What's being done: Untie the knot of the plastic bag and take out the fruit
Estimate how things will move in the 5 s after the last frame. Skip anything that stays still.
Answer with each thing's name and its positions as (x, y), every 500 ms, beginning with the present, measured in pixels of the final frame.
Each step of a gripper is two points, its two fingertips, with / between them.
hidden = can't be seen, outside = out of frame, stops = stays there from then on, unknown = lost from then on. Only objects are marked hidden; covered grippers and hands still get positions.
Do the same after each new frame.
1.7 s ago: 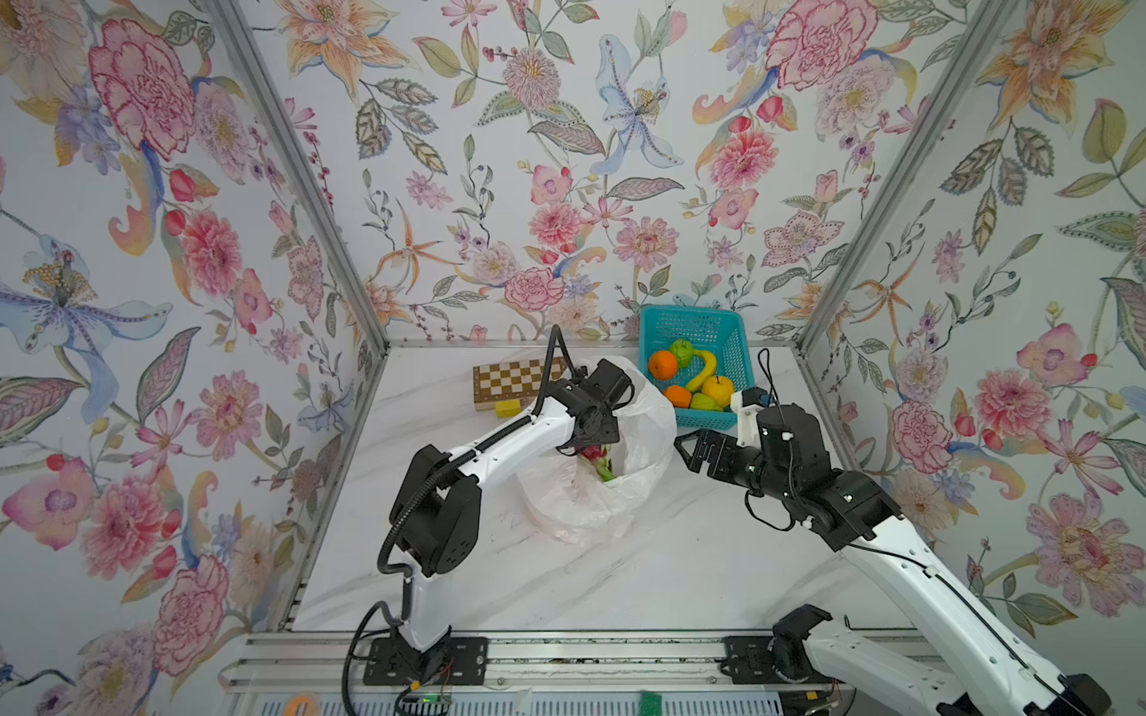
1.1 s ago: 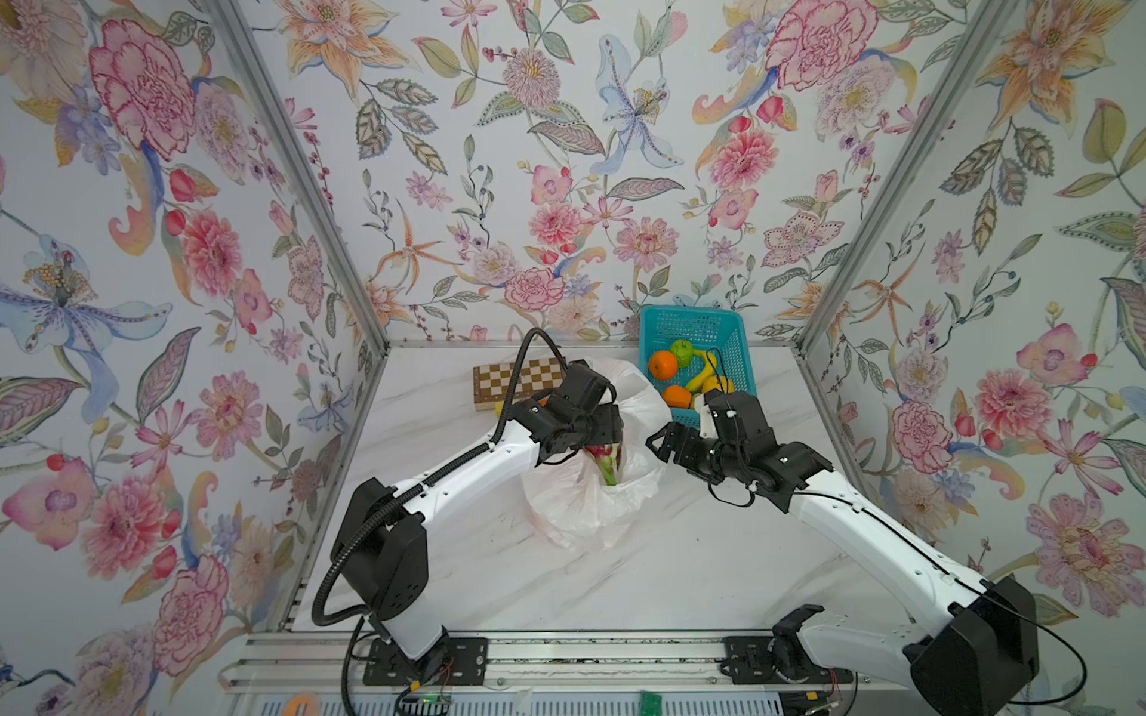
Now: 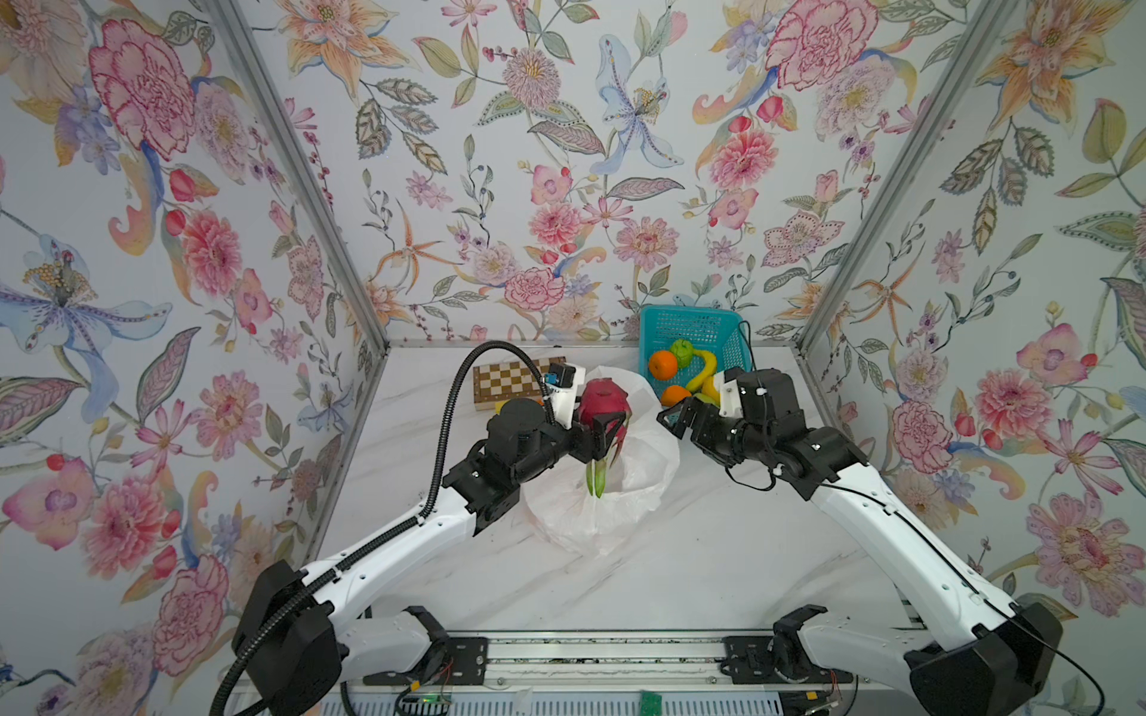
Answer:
pink dragon fruit: (602, 421) (620, 394) (637, 376) (648, 374) (652, 372) (661, 366) (689, 333) (707, 339) (707, 350) (701, 361) (700, 363)
robot's left gripper: (591, 400)/(623, 414) (611, 369)/(641, 393) (631, 350)/(659, 378) (648, 352)/(676, 381) (649, 353)/(677, 384) (643, 354)/(681, 395) (612, 361)/(655, 400) (616, 376)/(658, 411) (617, 374)/(660, 408) (607, 379)/(652, 410) (601, 388)/(647, 415)
robot's right gripper: (659, 417)/(692, 438) (662, 359)/(677, 379) (647, 355)/(654, 369) (644, 360)/(660, 373) (644, 362)/(652, 374) (649, 361)/(663, 372) (681, 313)/(702, 329) (704, 310)/(725, 330) (706, 326)/(723, 347) (694, 345)/(709, 366) (698, 339)/(719, 367)

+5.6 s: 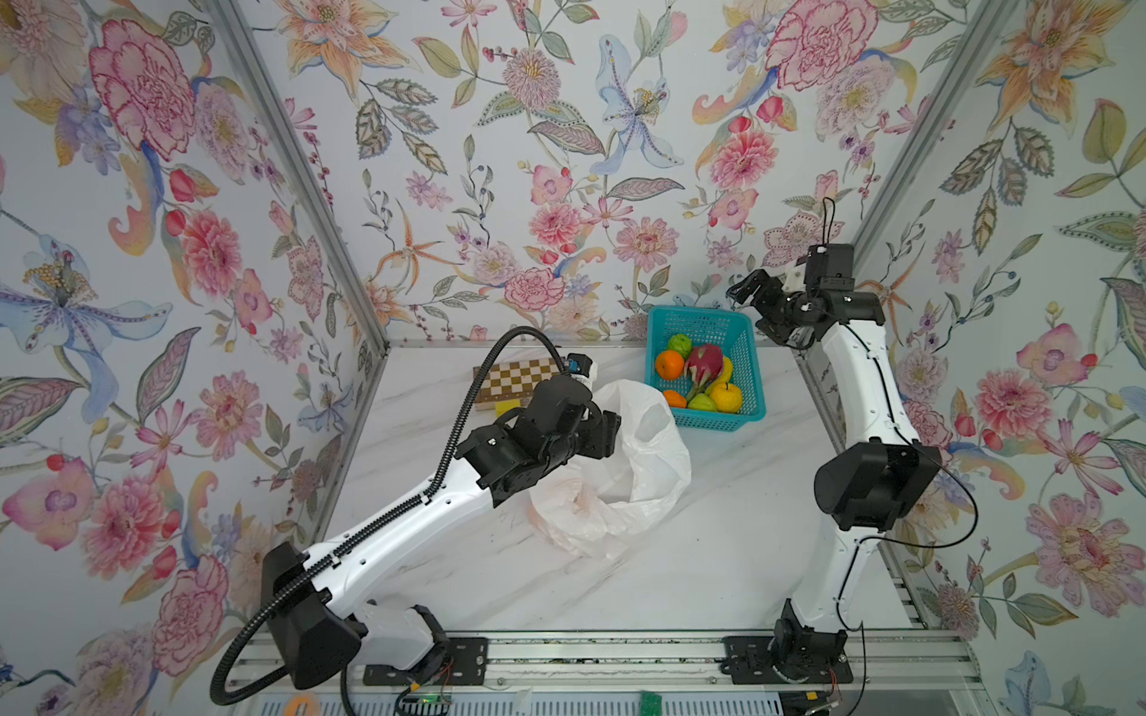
white plastic bag: (609, 474) (609, 474) (609, 474) (602, 489) (597, 486) (594, 481) (594, 480) (598, 486) (595, 484) (591, 482) (585, 487)
robot's left gripper: (586, 415)/(620, 422) (560, 453)/(586, 454) (536, 506)/(548, 506) (529, 531)/(534, 530) (519, 526)/(522, 526) (518, 491)/(538, 488) (543, 460)/(562, 457) (521, 527)/(530, 526) (521, 505)/(541, 501) (561, 447)/(580, 446) (550, 457)/(568, 459)
robot's right gripper: (727, 292)/(755, 322) (686, 344)/(721, 366) (620, 424)/(657, 432) (596, 482)/(635, 479) (597, 496)/(638, 493) (595, 484)/(636, 482) (607, 472)/(648, 475) (612, 474)/(653, 479) (611, 474)/(651, 480) (606, 473)/(639, 478) (608, 490)/(639, 495)

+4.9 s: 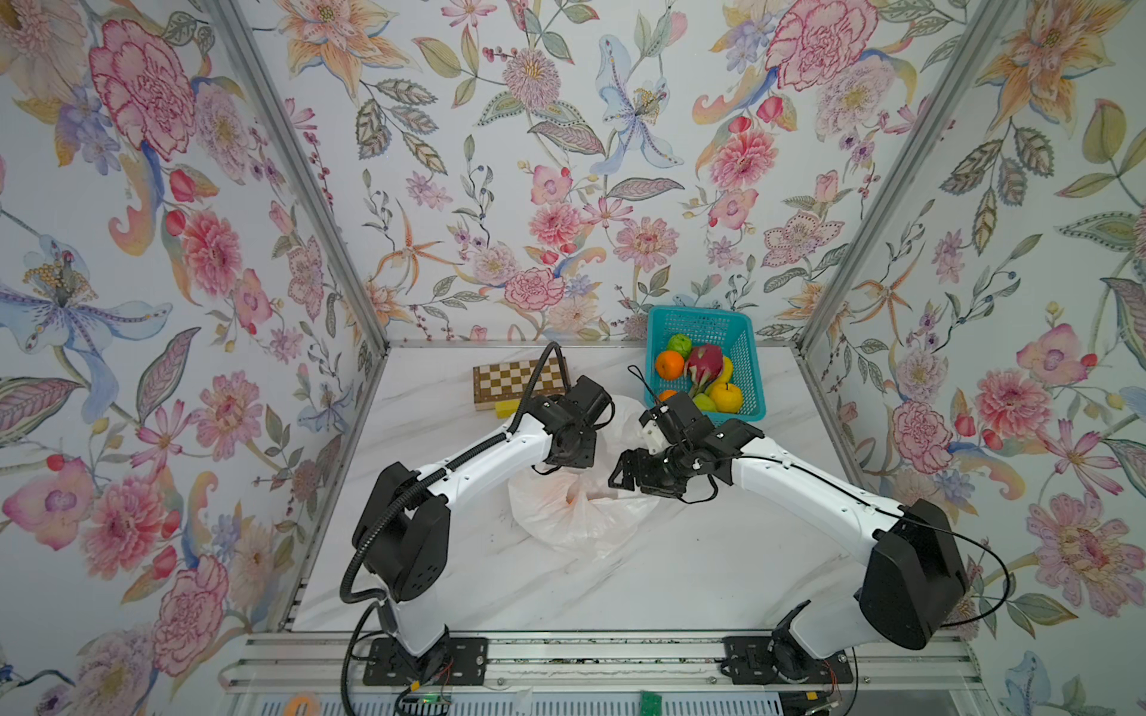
white plastic bag: (585, 487) (584, 490) (584, 497) (597, 504) (612, 507) (614, 498) (621, 478) stops
orange: (561, 490) (559, 495) (559, 499) (566, 494) (577, 483) (585, 469) (593, 458) (597, 451) stops
robot's left gripper: (563, 453)/(579, 455) (539, 482)/(565, 483) (535, 504)/(573, 502) (553, 500)/(575, 501) (572, 478)/(592, 484) (578, 470)/(596, 483) (584, 455)/(601, 473) (589, 453)/(605, 471) (592, 443)/(608, 460) stops
robot's right gripper: (609, 484)/(640, 490) (607, 497)/(640, 502) (607, 498)/(640, 502) (606, 481)/(640, 489) (592, 446)/(620, 461) (583, 421)/(609, 441) (608, 396)/(628, 426) (614, 405)/(630, 435) (600, 424)/(617, 443) (589, 441)/(610, 457) (590, 445)/(604, 454)

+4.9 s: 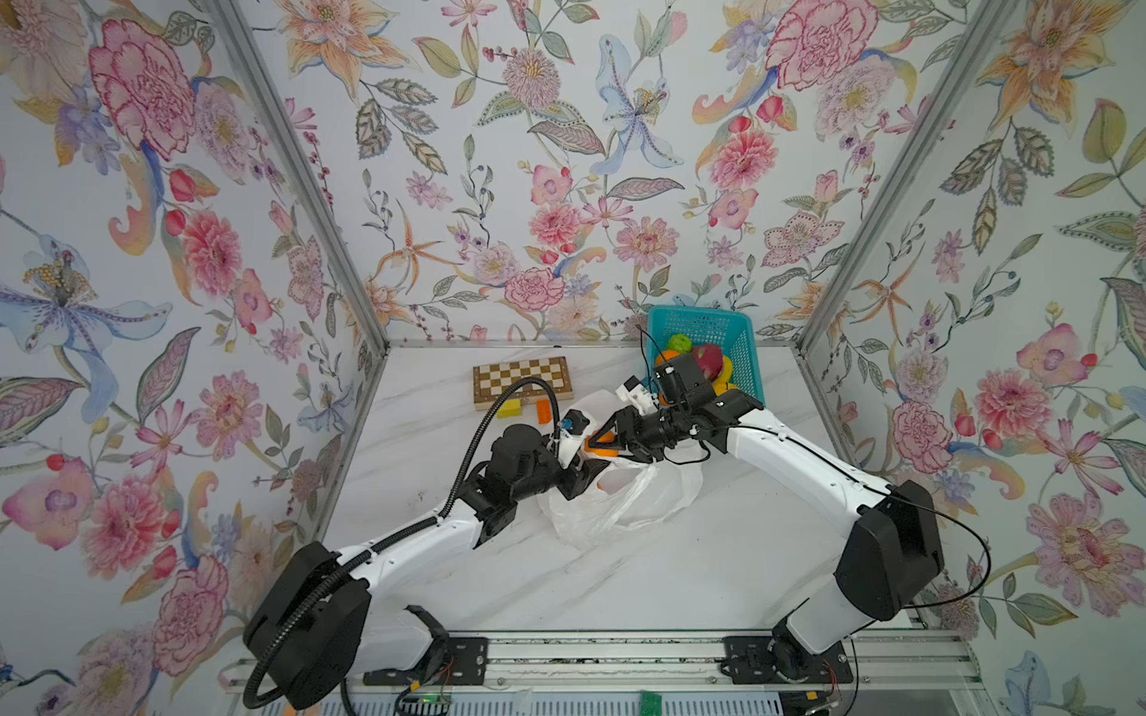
orange: (603, 446) (607, 444) (616, 449) (630, 403) (668, 346) (703, 333) (703, 354) (697, 374) (687, 383) (674, 386) (670, 387)
robot's left gripper: (593, 443)/(610, 462) (573, 440)/(599, 465) (545, 442)/(576, 460) (531, 439)/(565, 450) (539, 398)/(574, 409) (599, 365)/(640, 378) (612, 367)/(664, 380) (613, 362)/(667, 374) (625, 363)/(680, 377) (622, 376)/(671, 391) (602, 429)/(635, 439)
robot's right gripper: (590, 445)/(604, 454) (598, 441)/(612, 451) (608, 447)/(621, 456) (624, 408)/(633, 419) (664, 334)/(671, 348) (704, 322)/(712, 338) (697, 344)/(709, 357) (689, 366)/(703, 378) (680, 375)/(695, 387) (686, 353)/(711, 372) (695, 378)/(728, 399)

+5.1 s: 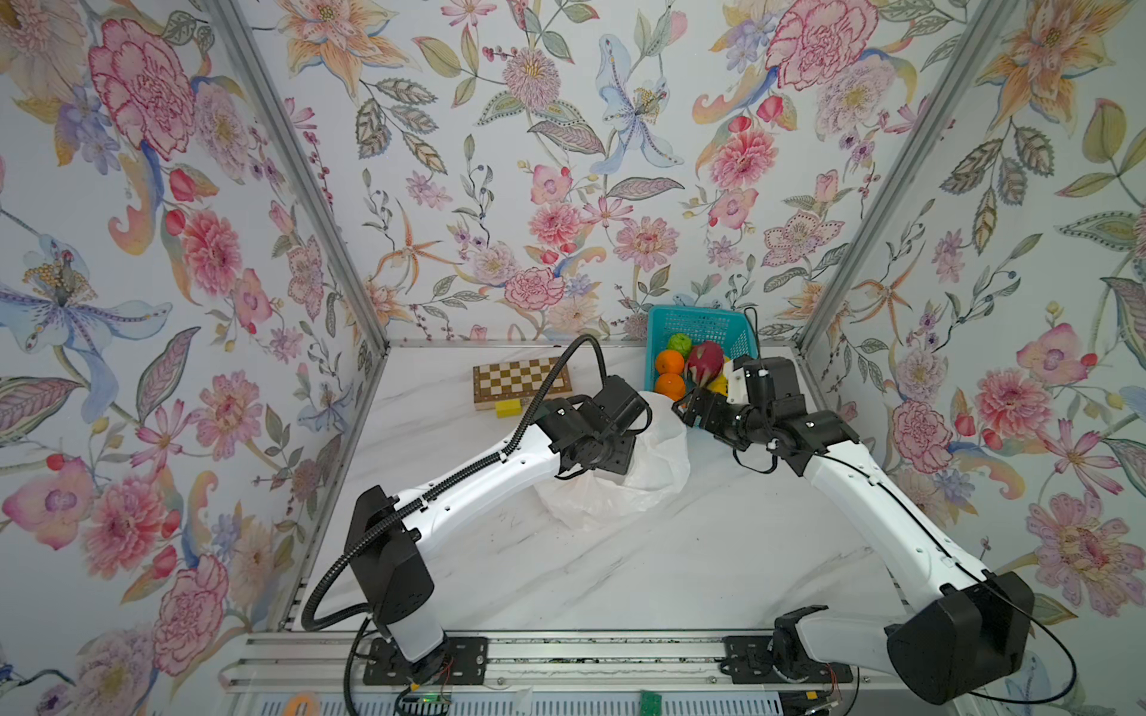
white plastic bag: (611, 458) (601, 463) (583, 471) (579, 473) (575, 473) (572, 473) (569, 473) (564, 474) (565, 474) (574, 470) (578, 466)
orange: hidden hidden hidden (585, 496) hidden hidden hidden hidden hidden (575, 453) (583, 436)
robot's left gripper: (593, 447)/(624, 456) (561, 508)/(586, 512) (546, 545)/(568, 546) (554, 502)/(595, 505) (592, 481)/(608, 482) (574, 492)/(588, 492) (552, 493)/(583, 492) (539, 495)/(570, 493) (549, 493)/(571, 492) (565, 470)/(586, 471) (578, 434)/(599, 442)
robot's right gripper: (673, 408)/(708, 426) (623, 459)/(656, 468) (602, 481)/(635, 485) (606, 482)/(614, 483) (605, 482)/(611, 482) (604, 481)/(609, 482) (603, 482)/(609, 482) (603, 482)/(610, 482) (600, 478)/(615, 481) (615, 442)/(641, 453) (649, 393)/(673, 418)

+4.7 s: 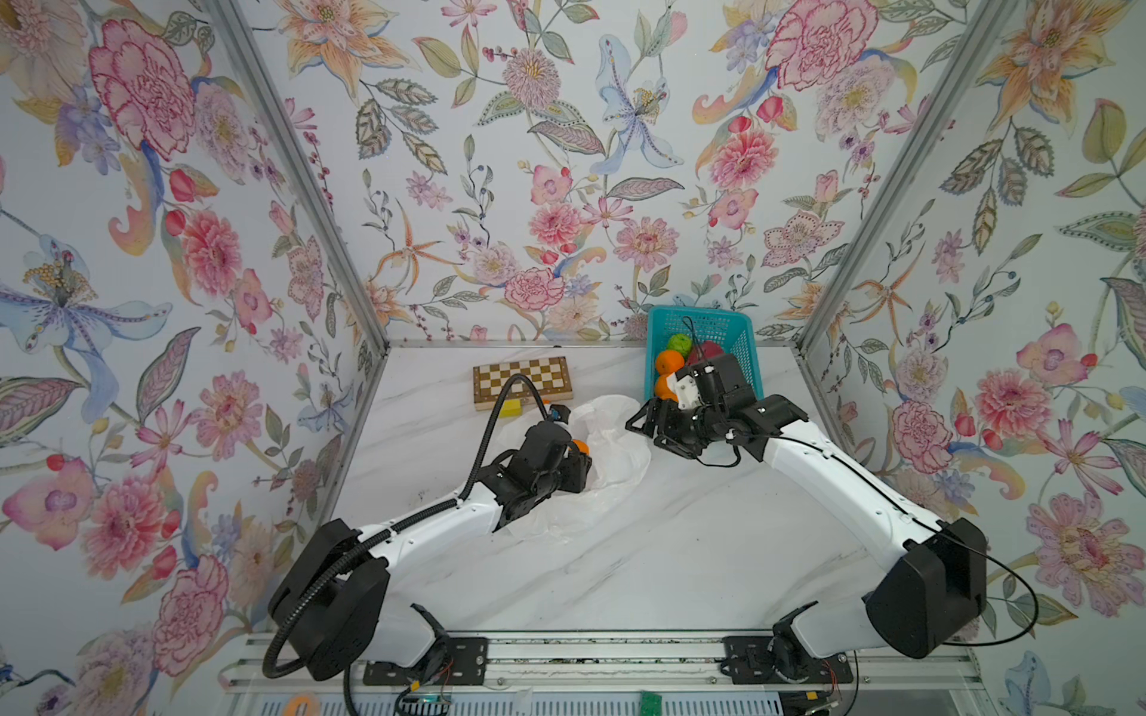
orange: (575, 453) (589, 430) (615, 404) (634, 384) (653, 367) (677, 347) (689, 334) (697, 332) (722, 329) (736, 329) hidden
robot's left gripper: (569, 458)/(590, 461) (585, 424)/(605, 436) (614, 389)/(632, 409) (637, 374)/(653, 396) (647, 369)/(662, 392) (625, 354)/(659, 397) (577, 352)/(627, 374) (564, 370)/(616, 382) (566, 374)/(617, 387) (563, 385)/(613, 396) (556, 379)/(607, 389)
robot's right gripper: (626, 426)/(653, 442) (653, 383)/(676, 410) (650, 369)/(665, 390) (625, 376)/(638, 386) (627, 377)/(637, 383) (653, 355)/(665, 365) (680, 313)/(696, 330) (679, 325)/(698, 339) (726, 322)/(746, 335) (728, 317)/(745, 331) (713, 328)/(729, 341)

